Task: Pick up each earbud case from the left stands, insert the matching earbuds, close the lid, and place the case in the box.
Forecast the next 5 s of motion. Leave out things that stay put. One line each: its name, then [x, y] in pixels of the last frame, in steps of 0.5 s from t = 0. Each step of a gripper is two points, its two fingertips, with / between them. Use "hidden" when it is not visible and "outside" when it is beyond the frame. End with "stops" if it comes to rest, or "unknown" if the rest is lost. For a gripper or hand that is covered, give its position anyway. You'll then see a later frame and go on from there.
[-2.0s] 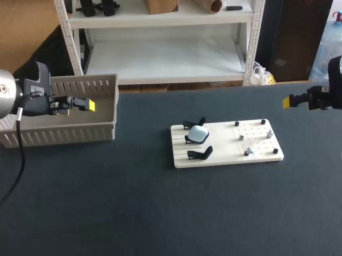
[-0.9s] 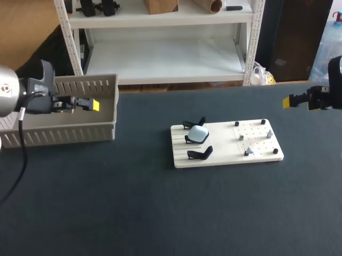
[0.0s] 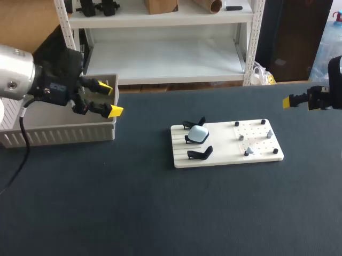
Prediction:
robot's left gripper: [110, 92]/[120, 110] [137, 97]/[139, 118] [159, 107]/[160, 128] [176, 117]/[176, 136] [182, 125]/[182, 139] [188, 127]/[189, 140] [192, 128]/[192, 139] [195, 130]/[196, 140] [195, 130]/[196, 140] [195, 131]/[196, 139] [194, 131]/[195, 136]

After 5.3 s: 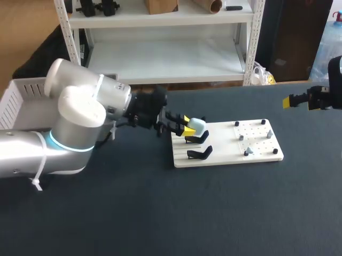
light blue earbud case: [196, 126] [198, 120] [198, 121] [199, 123] [204, 125] [206, 127] stops
robot's left gripper: [194, 126]/[194, 132] [196, 120]/[197, 126] [195, 121]/[196, 127] [198, 120]/[199, 126] [205, 124]/[205, 131] [204, 126]/[205, 133] stops
robot's right gripper: [286, 105]/[309, 107] [286, 105]/[309, 107] [286, 105]/[309, 107] [286, 105]/[309, 107] [276, 120]/[299, 118] [255, 134]/[277, 127] [238, 139]/[261, 130] [219, 139]/[242, 130] [211, 138]/[234, 130] [208, 137]/[232, 129] [210, 135]/[233, 129]

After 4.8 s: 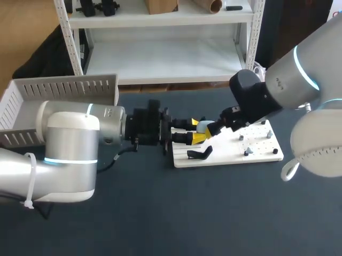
light blue earbud: [270, 134] [270, 134] [270, 134] [270, 134] [270, 134] [270, 134] [270, 134] [270, 134] [270, 134] [272, 132] [274, 126]
robot's right gripper: [209, 135]/[232, 129] [210, 132]/[234, 126] [210, 123]/[234, 117] [230, 113]/[255, 106] [272, 126]/[298, 115] [269, 133]/[287, 124] [266, 135]/[278, 129] [266, 135]/[278, 130] [268, 136]/[276, 132] [269, 136]/[274, 134] [271, 128]/[277, 126]

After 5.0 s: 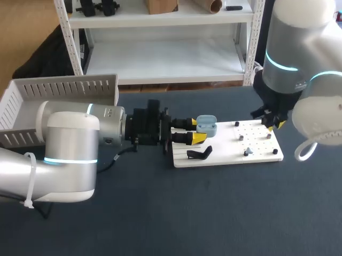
light blue earbud: [274, 126] [265, 127] [235, 132] [227, 128] [214, 120] [210, 119] [209, 119] [209, 120] [210, 122] [210, 124] [211, 126]
robot's right gripper: [271, 128]/[277, 126] [261, 128]/[267, 127] [232, 133]/[238, 131] [225, 131]/[232, 130] [214, 121]/[221, 123] [208, 120]/[215, 121] [208, 119]/[214, 120] [208, 121]/[215, 123] [209, 122]/[215, 124] [209, 124]/[216, 126] [205, 122]/[216, 125]

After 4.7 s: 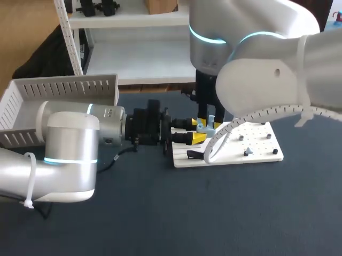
light blue earbud: [249, 151] [249, 151] [249, 151] [249, 151] [249, 151] [249, 151] [249, 151] [249, 151] [249, 151] [251, 147] [255, 130]
robot's right gripper: [209, 125]/[216, 127] [206, 115]/[219, 119] [247, 115]/[263, 120] [254, 136]/[267, 142] [250, 146]/[264, 152] [245, 150]/[257, 155] [245, 150]/[255, 154] [245, 152]/[254, 155] [247, 153]/[252, 155] [248, 148]/[253, 150] [256, 130]/[261, 132]

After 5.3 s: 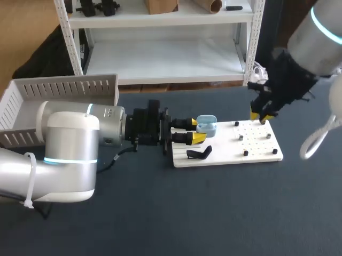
light blue earbud: [256, 118] [240, 112] [228, 111] [221, 113] [213, 118] [205, 123] [203, 124] stops
robot's right gripper: [254, 119]/[260, 120] [234, 113]/[240, 113] [231, 112]/[237, 112] [213, 114]/[219, 114] [206, 122]/[212, 122] [201, 123]/[207, 123] [201, 124]/[207, 124] [201, 123]/[207, 123] [202, 123]/[208, 123] [201, 125]/[207, 125] [191, 122]/[212, 123]

